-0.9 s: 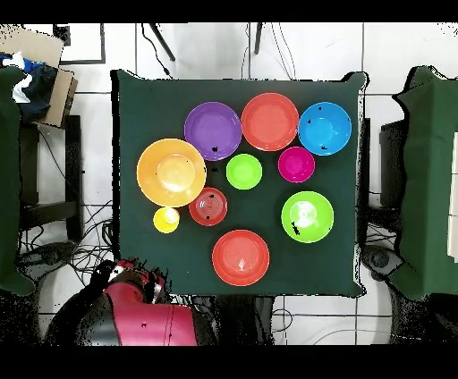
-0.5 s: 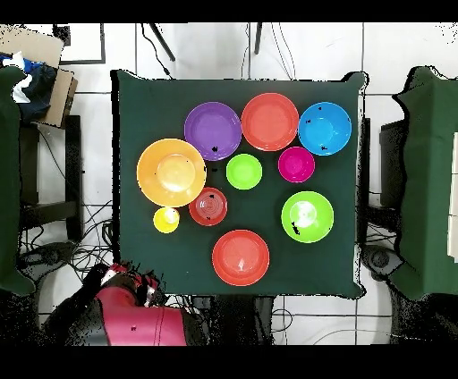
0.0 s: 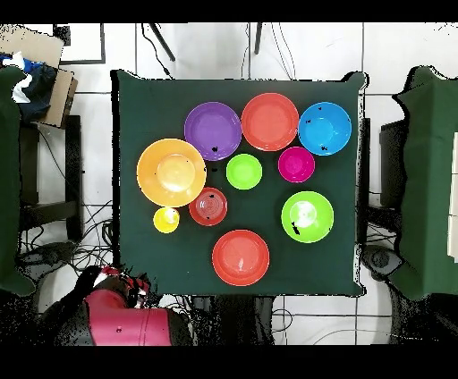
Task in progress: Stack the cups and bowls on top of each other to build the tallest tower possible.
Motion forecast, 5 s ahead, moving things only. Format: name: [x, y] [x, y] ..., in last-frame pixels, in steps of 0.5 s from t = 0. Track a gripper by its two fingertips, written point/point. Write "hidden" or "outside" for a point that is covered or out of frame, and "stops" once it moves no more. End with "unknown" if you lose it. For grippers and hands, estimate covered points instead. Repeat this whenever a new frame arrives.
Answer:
gripper: [127, 264]/[143, 271] [122, 261]/[137, 269] [128, 249]/[143, 258] [137, 244]/[152, 253] [131, 247]/[146, 256] [122, 266]/[138, 275] [104, 306]/[121, 315] [103, 308]/[120, 317] [129, 276]/[145, 284] [173, 259]/[186, 268] [188, 264]/[201, 271]

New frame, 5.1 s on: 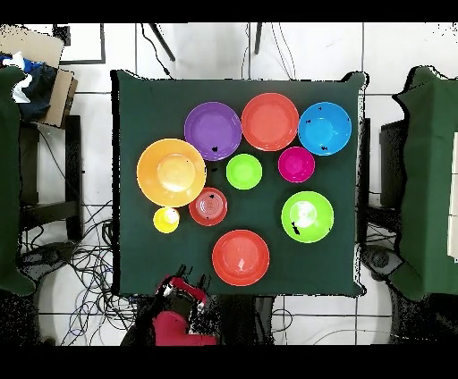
gripper: [189, 265]/[202, 273] [197, 270]/[210, 277] [207, 273]/[220, 280] [213, 276]/[226, 283] [217, 280]/[230, 287] [215, 274]/[228, 281] [219, 262]/[232, 268] [223, 259]/[236, 265] [219, 259]/[232, 264] [213, 252]/[226, 258] [210, 249]/[223, 255]

